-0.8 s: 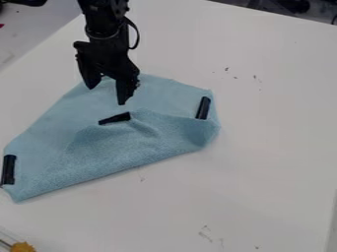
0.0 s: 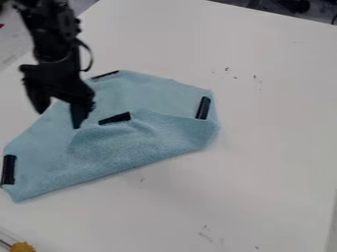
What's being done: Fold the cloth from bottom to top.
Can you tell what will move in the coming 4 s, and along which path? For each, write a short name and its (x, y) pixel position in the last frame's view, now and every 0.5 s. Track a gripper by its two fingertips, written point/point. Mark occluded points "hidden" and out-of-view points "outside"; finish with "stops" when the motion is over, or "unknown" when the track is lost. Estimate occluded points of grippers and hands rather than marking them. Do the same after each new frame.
light blue cloth: (111, 132) (111, 132) (111, 132) (107, 132) (109, 130) (120, 124) (133, 119) (136, 118) (136, 118)
black robot gripper: (41, 113)/(76, 128) (7, 147)/(32, 164) (0, 160)/(21, 177) (0, 170)/(9, 178) (8, 158)/(11, 161) (40, 117)/(45, 120) (96, 102)/(101, 103) (108, 97)/(121, 102) (113, 89)/(141, 97)

